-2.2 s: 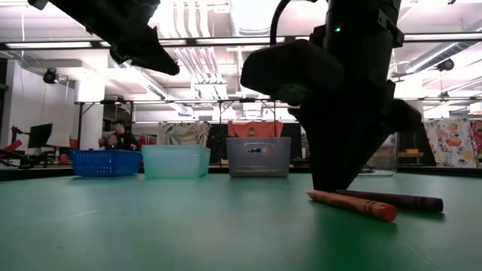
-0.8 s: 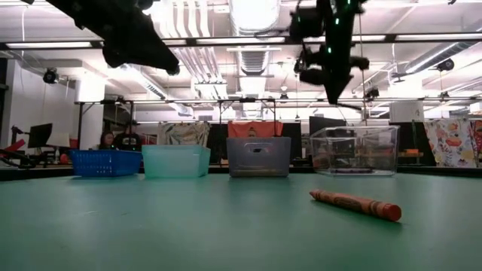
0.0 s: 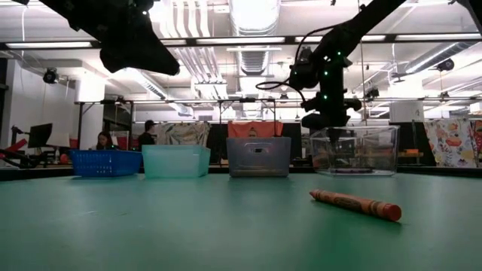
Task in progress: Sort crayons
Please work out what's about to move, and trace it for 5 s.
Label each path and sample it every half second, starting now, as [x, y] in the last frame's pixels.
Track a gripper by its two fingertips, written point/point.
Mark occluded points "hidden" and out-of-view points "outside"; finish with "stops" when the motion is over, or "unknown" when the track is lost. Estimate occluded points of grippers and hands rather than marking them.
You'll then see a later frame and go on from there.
purple crayon: [343, 140] [349, 170] stops
orange crayon: [355, 204] [355, 204] [355, 204] [355, 204] [355, 204] [357, 204] [361, 204] [340, 193] [227, 140] [153, 122] [123, 127]
robot's left gripper: [176, 70]/[177, 67] [181, 71]/[183, 67] [222, 59]/[221, 55] [281, 92]/[277, 92] [341, 131]/[336, 134] [337, 152]/[323, 164] [345, 187]/[330, 202] [331, 197]/[330, 198] [212, 129]/[212, 129] [153, 118]/[153, 118] [109, 131]/[109, 131]
robot's right gripper: [335, 144]/[336, 143] [320, 113]/[322, 113] [313, 56]/[313, 58] outside/[384, 5] outside outside outside outside outside outside outside/[376, 2]

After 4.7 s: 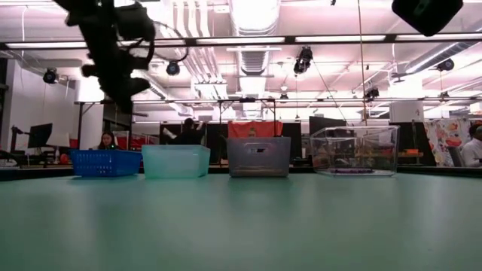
orange crayon: [131, 114] [117, 136] [109, 150] hidden hidden hidden hidden hidden hidden hidden hidden
robot's left gripper: [129, 112]/[129, 112] [109, 134]/[109, 134] [106, 150]/[107, 151] [111, 140]/[113, 142] [147, 90]/[147, 90] [127, 60]/[127, 58] [110, 29]/[109, 26] [116, 45]/[115, 43] [122, 56]/[121, 54] [123, 68]/[122, 66] [124, 72]/[122, 70]
robot's right gripper: outside outside/[372, 6] outside/[372, 5] [370, 2]/[367, 8] [320, 17]/[318, 20] [335, 14]/[333, 17] [359, 18]/[357, 20] [386, 8]/[383, 11] [393, 26]/[390, 29] [395, 73]/[393, 73] [394, 82]/[393, 83]

